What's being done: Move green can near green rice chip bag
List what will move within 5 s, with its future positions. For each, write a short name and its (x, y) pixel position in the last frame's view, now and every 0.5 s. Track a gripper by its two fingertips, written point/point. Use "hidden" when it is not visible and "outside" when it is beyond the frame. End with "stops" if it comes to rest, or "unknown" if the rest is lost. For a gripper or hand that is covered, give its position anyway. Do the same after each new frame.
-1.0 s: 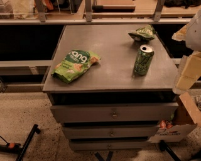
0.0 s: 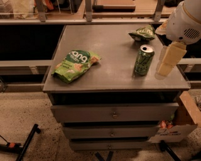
green soda can: (144, 60) (144, 60) (144, 60) (144, 60) (144, 60) (143, 61) (143, 61) (140, 60) (131, 54) (119, 58) (107, 61)
robot gripper with tan fingers: (159, 78)/(155, 32) (153, 73)/(150, 31) (147, 68)/(145, 30) (146, 67)/(145, 31) (145, 67)/(143, 38) (143, 65)/(142, 48) (142, 65)/(141, 51) (139, 63)/(138, 50) (131, 58)/(129, 44) (120, 62)/(117, 46) (109, 65)/(105, 49)

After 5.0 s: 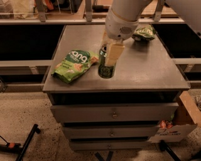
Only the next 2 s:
green soda can: (107, 61) (98, 62) (94, 63) stops
robot gripper with tan fingers: (109, 65)/(105, 49) (100, 67)/(96, 50) (95, 67)/(91, 51) stops

